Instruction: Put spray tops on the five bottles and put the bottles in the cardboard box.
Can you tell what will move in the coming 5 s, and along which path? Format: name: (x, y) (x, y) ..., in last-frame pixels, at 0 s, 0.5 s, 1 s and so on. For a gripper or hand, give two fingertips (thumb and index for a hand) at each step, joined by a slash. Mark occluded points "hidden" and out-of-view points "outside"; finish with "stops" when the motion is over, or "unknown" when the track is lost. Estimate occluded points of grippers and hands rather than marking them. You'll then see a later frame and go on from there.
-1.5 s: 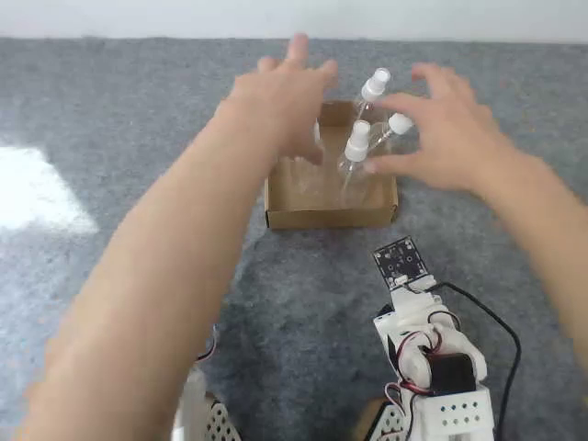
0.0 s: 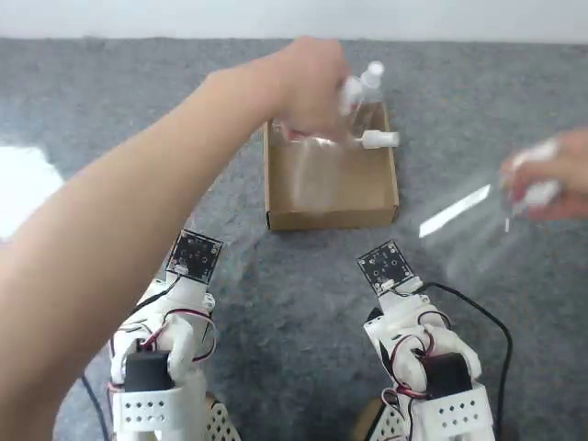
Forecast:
clear plastic bottle: (317, 173) (329, 204) (341, 235) (344, 248) stops
clear plastic bottle: (457, 209) (439, 218) (421, 226) (414, 229) stops
clear plastic bottle: (480, 248) (467, 265) (455, 282) (449, 288) (438, 286) (432, 285) stops
clear plastic bottle: (318, 134) (318, 134) (318, 134) (318, 134) (313, 151) (326, 152) (322, 175) (299, 224) (276, 273) (266, 292) (266, 292)
clear plastic bottle: (366, 119) (366, 119) (366, 119) (366, 119) (366, 119) (366, 119) (365, 119) (364, 119) (362, 119) (296, 230) (300, 342)
white spray top: (358, 140) (358, 140) (358, 140) (358, 140) (354, 169) (369, 174) (404, 184) (443, 217) (481, 250) (497, 263) (497, 263)
white spray top: (516, 167) (521, 179) (526, 190) (507, 267) (482, 315) (477, 317) (477, 318) (475, 316) stops
white spray top: (524, 208) (529, 215) (534, 223) (511, 268) (474, 292) (460, 289) stops
white spray top: (343, 110) hidden hidden hidden hidden (228, 260) stops
white spray top: (367, 90) (367, 91) (367, 92) (367, 92) (367, 92) (367, 92) (366, 92) (365, 92) (363, 92) (286, 179) (272, 152)
hand on the left: (350, 143)/(349, 90) (307, 164)/(298, 125) (264, 185)/(247, 160) (311, 170)/(301, 107) (348, 166)/(339, 109) (346, 168)/(345, 134) (351, 157)/(358, 121) (358, 146)/(362, 106) (365, 135)/(367, 91) (296, 173)/(301, 142) (290, 127)/(270, 115)
hand on the right: (513, 176)/(503, 167) (514, 183)/(514, 174) (516, 189)/(525, 181) (493, 249)/(512, 236) (481, 251)/(501, 233) (431, 204)/(438, 177) (423, 199)/(424, 168) (467, 218)/(472, 187) (512, 236)/(520, 205) (535, 243)/(545, 214) (526, 262)/(529, 239)

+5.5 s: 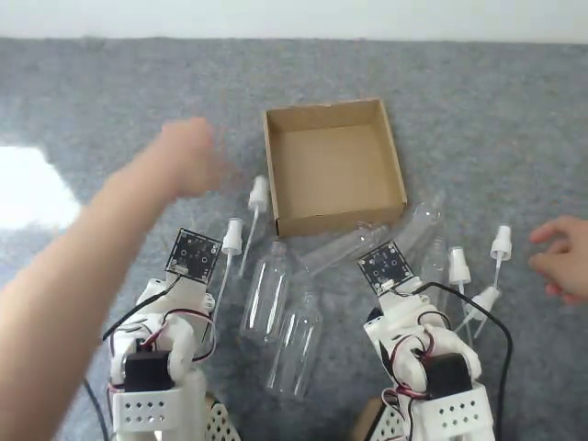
right gripper: (382, 307)/(391, 303) (382, 307)/(391, 303) (382, 307)/(391, 303) (382, 307)/(391, 303) (382, 307)/(391, 303) (377, 282)/(386, 278) (417, 255)/(427, 252) (454, 246)/(469, 243) (467, 246)/(486, 245) (480, 246)/(503, 246) (492, 246)/(514, 247)

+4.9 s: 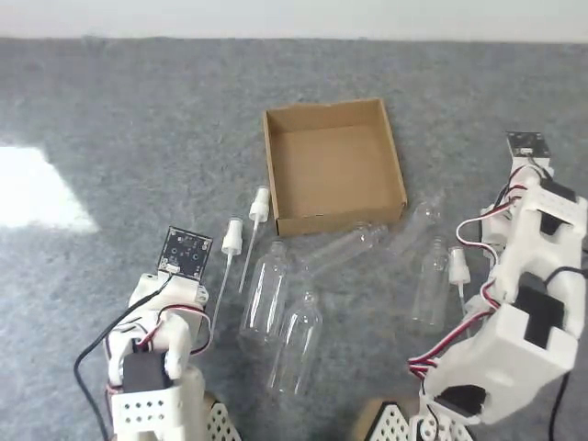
white spray top: hidden hidden hidden hidden (280, 213) (271, 218) (256, 222) (231, 230) (213, 246) stops
left gripper: (178, 282)/(187, 284) (175, 283)/(184, 285) (158, 286)/(167, 288) (150, 288)/(160, 289) stops
right gripper: (490, 245)/(514, 246) (490, 241)/(507, 242) (455, 205)/(472, 204) (372, 192)/(389, 187) (287, 194)/(304, 187) (253, 198)/(270, 191) (241, 201)/(259, 197) (226, 198)/(254, 194) (279, 173)/(303, 166) (476, 200)/(500, 204) (473, 237)/(498, 241)

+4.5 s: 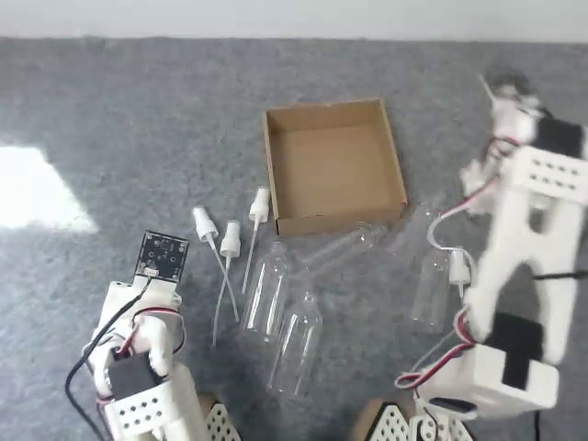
white spray top: (472, 314) (471, 316) (469, 318) (469, 320) hidden hidden hidden hidden hidden (235, 218) (236, 225)
right gripper: (476, 200)/(500, 204) (473, 237)/(498, 241) (470, 274)/(496, 279) (485, 288)/(509, 291) (527, 267)/(545, 264) (517, 257)/(535, 256) (507, 246)/(525, 248) (406, 227)/(423, 227) (304, 207)/(322, 206) (222, 192)/(242, 190) (246, 162)/(270, 160)

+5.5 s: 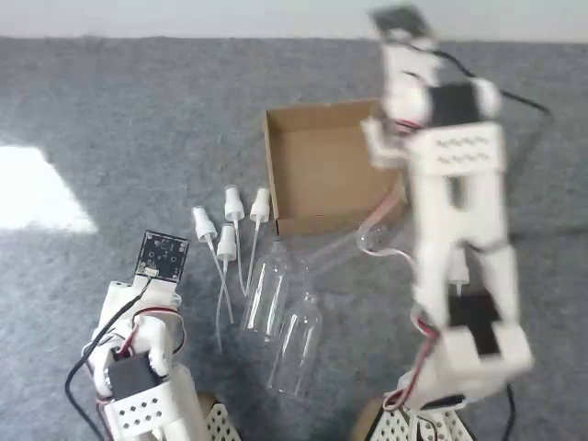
clear plastic bottle: hidden (430, 285) (419, 284) (415, 287) (416, 288) (419, 288) (421, 288) (423, 288) hidden hidden (424, 289)
white spray top: (460, 289) (460, 289) (460, 289) hidden hidden hidden (231, 216) (220, 235) stops
right gripper: (384, 158)/(408, 154) (489, 241)/(513, 239) (455, 268)/(479, 260) (462, 271)/(481, 266) (421, 229)/(438, 225) (310, 199)/(327, 195) (216, 195)/(235, 190) (220, 206)/(242, 199) (299, 188)/(322, 181) (377, 240)/(409, 234) (417, 275)/(453, 272)

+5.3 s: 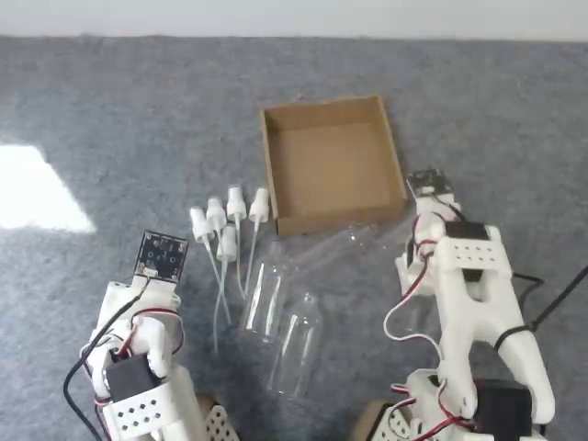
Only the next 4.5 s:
clear plastic bottle: (423, 290) (501, 298) (542, 314) stops
white spray top: (210, 248) (210, 248) (210, 248) (209, 248) (206, 250) (202, 253) (184, 261) (165, 240) (169, 274) (169, 276)
left gripper: (150, 288)/(159, 289) (146, 284)/(155, 286) (117, 256)/(127, 257) (103, 208)/(115, 208) (145, 221)/(165, 218) (182, 232)/(206, 227) (176, 231)/(194, 231) (157, 211)/(174, 209) (160, 245)/(177, 243) (160, 246)/(177, 244)
right gripper: (406, 280)/(441, 278) (480, 291)/(510, 279) (514, 305)/(543, 289) (511, 305)/(540, 289) (511, 305)/(540, 289) (511, 305)/(540, 289) (511, 305)/(541, 289) (510, 304)/(546, 288) (511, 297)/(551, 284) (516, 291)/(556, 278)

